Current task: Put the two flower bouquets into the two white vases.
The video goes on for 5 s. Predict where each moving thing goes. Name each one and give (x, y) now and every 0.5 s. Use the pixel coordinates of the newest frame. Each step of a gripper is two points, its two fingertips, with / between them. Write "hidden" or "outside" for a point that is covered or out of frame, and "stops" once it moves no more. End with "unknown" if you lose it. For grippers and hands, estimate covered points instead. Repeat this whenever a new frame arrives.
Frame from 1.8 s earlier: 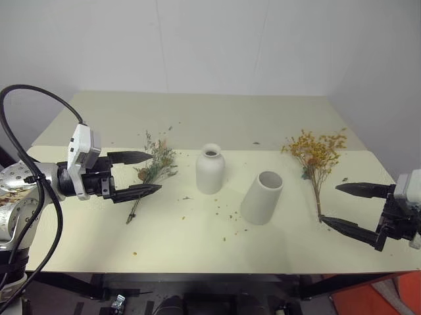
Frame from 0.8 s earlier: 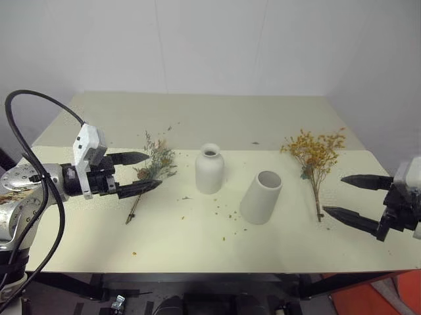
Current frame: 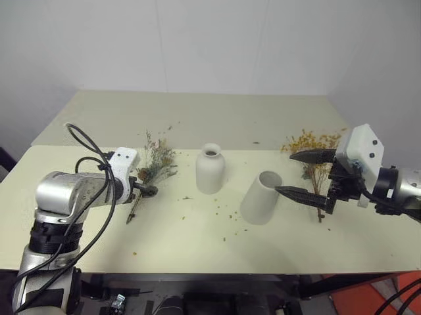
green mixed dried flower bouquet: (153, 169) (153, 169) (159, 172) (130, 90) (158, 48) (190, 43) (203, 50) (210, 62) (216, 78) (215, 93) (208, 107)
left gripper: (130, 181)/(157, 190) (134, 183)/(162, 190) (143, 188)/(149, 190) (133, 123)/(139, 124) (166, 84)/(172, 85) (198, 77)/(203, 78) (210, 86)/(215, 88) (216, 100)/(220, 102) (219, 114)/(223, 116) (216, 121)/(225, 127) (208, 133)/(220, 149)
right gripper: (289, 157)/(274, 188) (291, 159)/(274, 191) (289, 164)/(275, 196) (286, 162)/(272, 194) (280, 155)/(261, 184) (278, 150)/(255, 177) (279, 150)/(255, 177) (278, 151)/(255, 178) (279, 151)/(256, 178) (281, 150)/(258, 177) (283, 149)/(259, 176)

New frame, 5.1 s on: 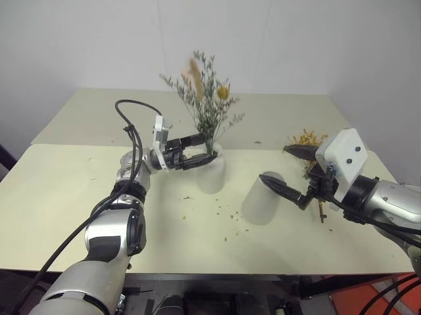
green mixed dried flower bouquet: (206, 110) (205, 127) (206, 129) (205, 132) (204, 132) (203, 130) (203, 128) stops
yellow dried flower bouquet: (315, 164) (315, 164) (315, 164) (315, 164) (315, 164) (314, 164) (314, 164) (308, 164) (351, 101) (362, 56) (349, 48)
left gripper: (206, 137)/(218, 155) (202, 138)/(212, 161) (191, 126)/(201, 148) (157, 140)/(158, 169) (200, 161)/(196, 192) (212, 161)/(210, 192) (225, 161)/(224, 192) (234, 161)/(234, 190) (234, 157)/(235, 188) stops
right gripper: (283, 148)/(259, 175) (282, 148)/(259, 175) (281, 150)/(258, 175) (297, 148)/(272, 173) (343, 167)/(319, 173) (335, 172)/(314, 176) (327, 176)/(308, 180) (314, 180)/(307, 182) (342, 137)/(335, 138) (343, 94)/(336, 94) (322, 82)/(316, 83)

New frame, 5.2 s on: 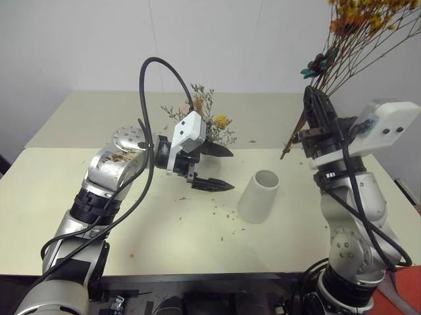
yellow dried flower bouquet: (342, 51) (326, 66) (319, 82) (301, 98) (268, 113) (267, 122) (268, 122) (271, 122) stops
left gripper: (234, 155)/(235, 187) (234, 154)/(235, 186) (233, 153)/(236, 184) (233, 152)/(236, 184) (233, 153)/(236, 185) (229, 151)/(231, 183) (199, 148)/(203, 178) (161, 150)/(169, 178) (146, 155)/(157, 183) (145, 156)/(157, 184) (151, 151)/(162, 180)
right gripper: (312, 86)/(307, 87) (289, 109)/(284, 110) (284, 124)/(279, 126) (279, 137)/(268, 140) (287, 141)/(253, 149) (300, 155)/(267, 166) (332, 167)/(301, 187) (359, 170)/(333, 196) (353, 168)/(332, 198) (351, 170)/(333, 200) (353, 174)/(336, 204)

